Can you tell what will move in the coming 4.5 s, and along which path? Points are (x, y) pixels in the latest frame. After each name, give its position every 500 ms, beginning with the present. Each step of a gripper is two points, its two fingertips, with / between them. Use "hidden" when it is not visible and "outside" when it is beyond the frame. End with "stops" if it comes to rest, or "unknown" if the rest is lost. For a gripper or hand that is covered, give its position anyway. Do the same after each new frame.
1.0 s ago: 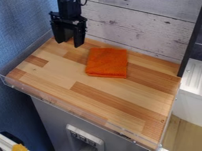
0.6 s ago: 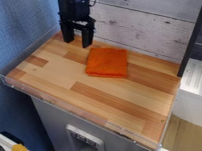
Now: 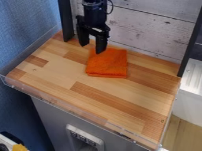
black robot gripper: (86, 45)/(100, 52) (94, 46)/(109, 54) (104, 46)/(115, 53) (108, 52)/(115, 57) (112, 58)/(115, 60) (113, 62)/(114, 63) (112, 65)/(114, 65) (111, 65)/(113, 66) (110, 57)/(111, 57) (109, 56)/(110, 57)

